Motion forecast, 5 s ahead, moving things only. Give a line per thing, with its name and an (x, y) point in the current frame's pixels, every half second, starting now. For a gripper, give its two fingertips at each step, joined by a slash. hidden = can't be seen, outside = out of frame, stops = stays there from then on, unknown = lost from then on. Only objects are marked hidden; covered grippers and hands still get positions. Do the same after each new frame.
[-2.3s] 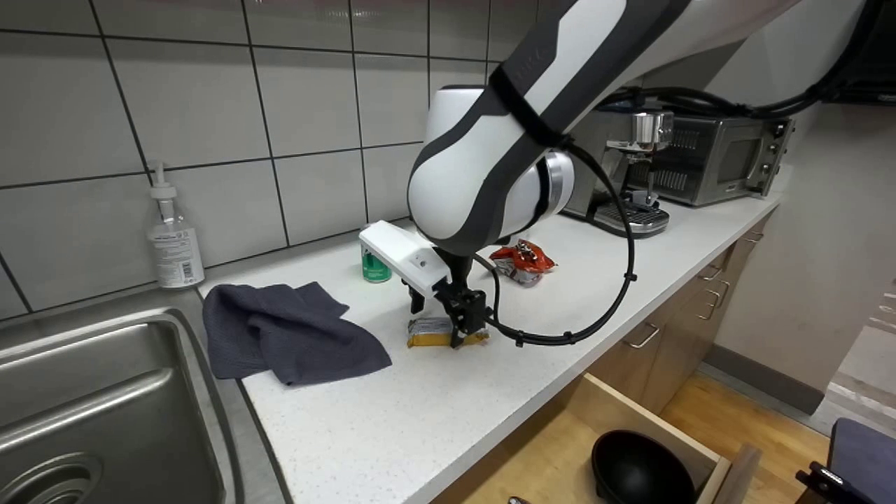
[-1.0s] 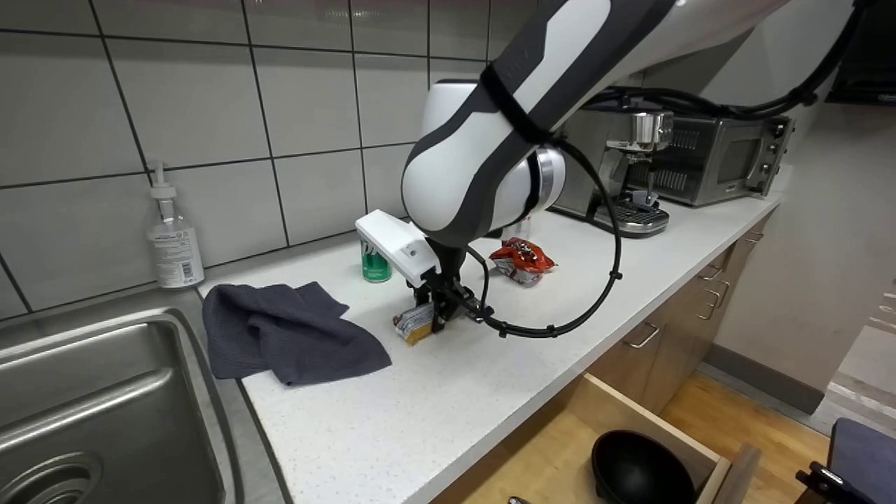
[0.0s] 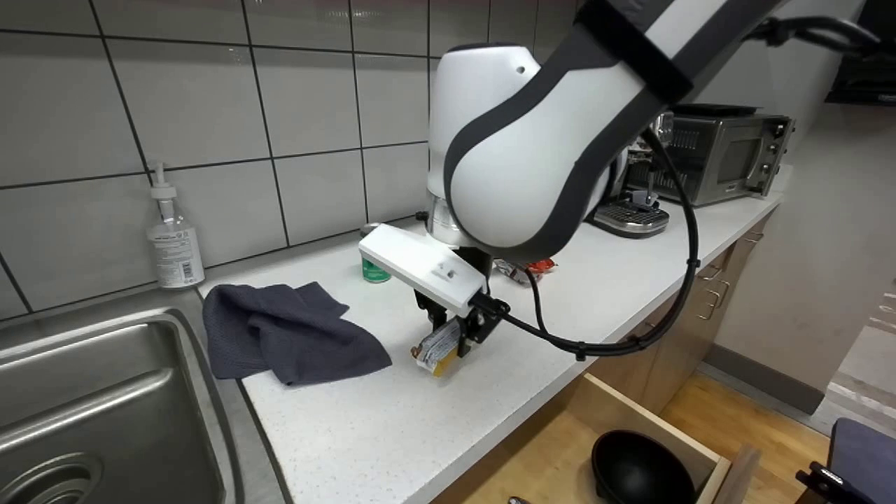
yellow and silver snack bar: (442, 343) (478, 385) (526, 461) hidden hidden hidden hidden (519, 503) stops
gripper: (463, 350)/(440, 337) (499, 387)/(469, 375) (548, 457)/(511, 445) (586, 503)/(546, 492) outside/(537, 498) outside outside/(500, 503) (559, 497)/(476, 471) (555, 463)/(472, 445) (550, 409)/(471, 398) (541, 354)/(468, 348)

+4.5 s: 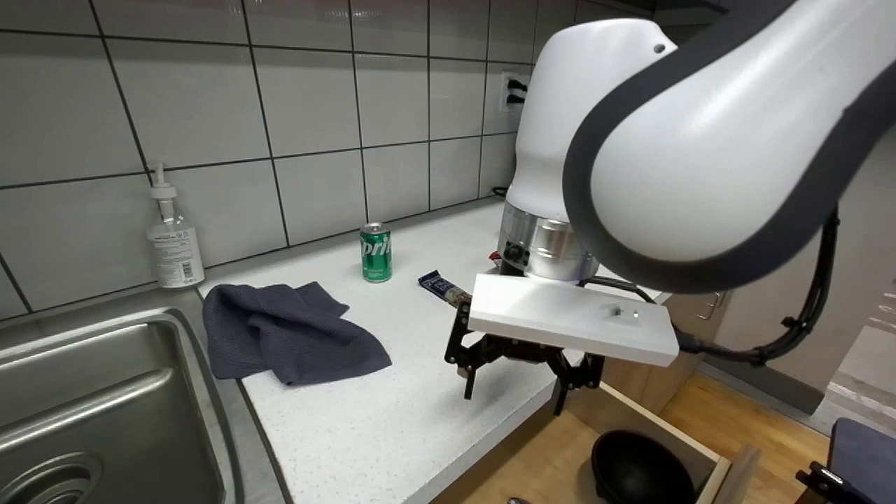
gripper: (550, 405)/(471, 394) (541, 351)/(468, 346) (535, 326)/(473, 332) (519, 309)/(473, 324) (498, 302)/(463, 317) (476, 289)/(445, 304) (477, 289)/(449, 307) (477, 293)/(451, 312) (471, 299)/(451, 314) (463, 298)/(454, 306) (455, 290)/(446, 298)

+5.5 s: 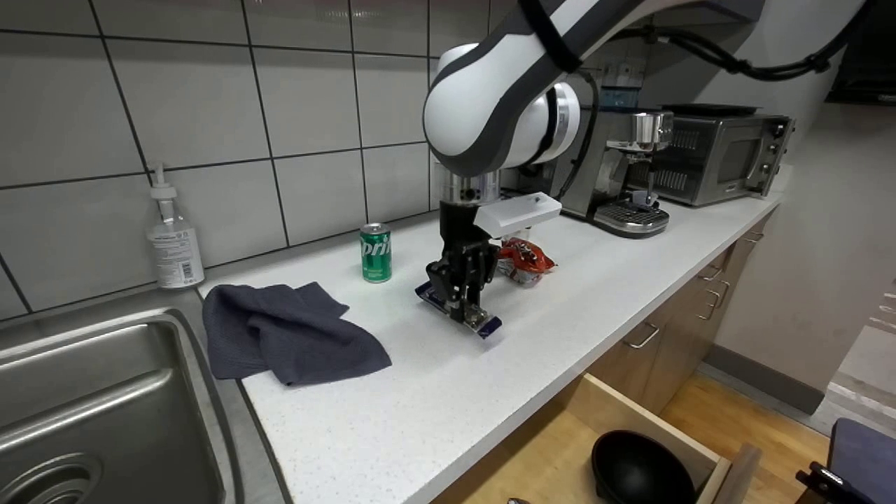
dark blue snack bar: (458, 309) (510, 347) (563, 385) (613, 452) (611, 490) (575, 497) stops
gripper: (472, 311)/(460, 319) (511, 348)/(495, 357) (576, 386)/(558, 396) (624, 453)/(601, 463) (613, 483)/(585, 487) (588, 488)/(559, 487) (608, 502)/outside outside outside outside outside

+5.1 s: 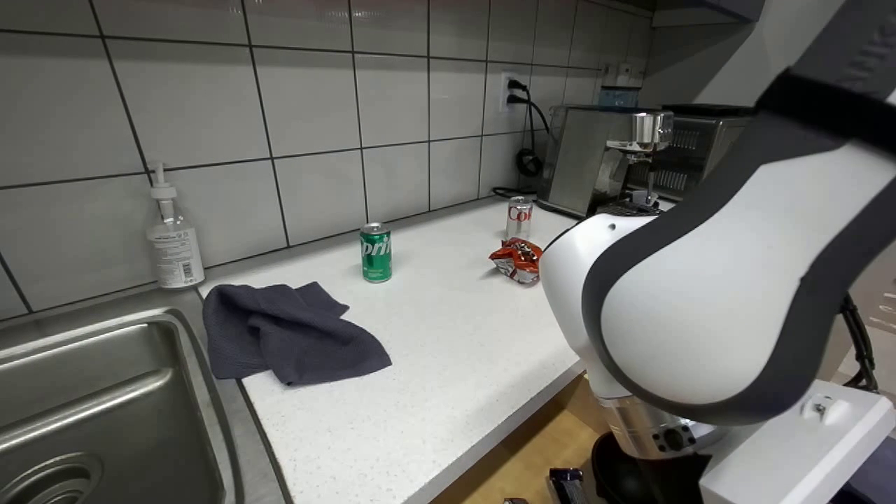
yellow and silver snack bar: (519, 503) (519, 503) (516, 502) (506, 500) (489, 497) (471, 491) (458, 489) hidden hidden hidden hidden
dark blue snack bar: (571, 494) (571, 494) (568, 491) (555, 480) (532, 463) (510, 451) hidden hidden hidden hidden hidden
wooden drawer: (595, 469) (595, 469) (590, 467) (576, 465) (555, 461) (535, 459) (525, 459) (521, 459) stops
black bowl: (643, 475) (643, 475) (637, 472) (619, 461) (589, 443) (563, 428) hidden hidden hidden hidden hidden
gripper: outside outside outside outside outside (618, 501)/outside (590, 480)/outside (557, 470)/outside (543, 459)/outside (565, 445)/(520, 491) (592, 441)/(551, 492)

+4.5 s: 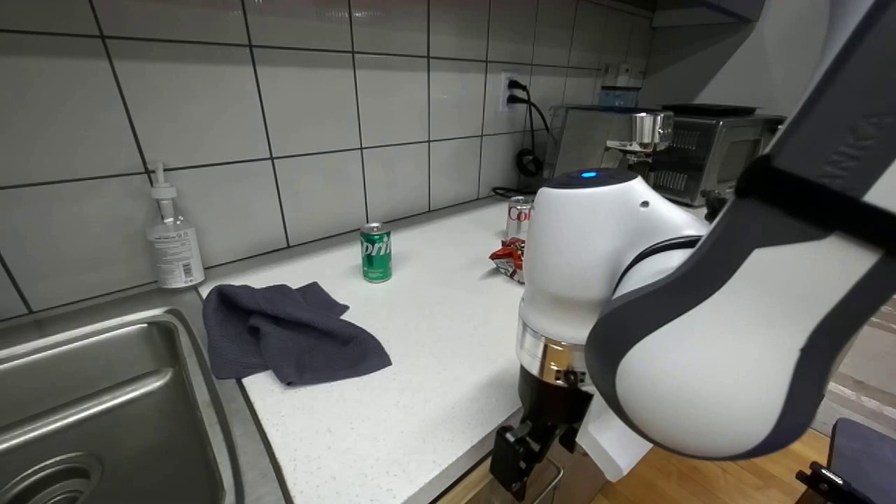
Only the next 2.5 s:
gripper: (563, 446)/(518, 492) (590, 437)/(549, 488) (604, 478)/outside (570, 446)/(519, 491) (539, 400)/(484, 439) (537, 389)/(482, 425)

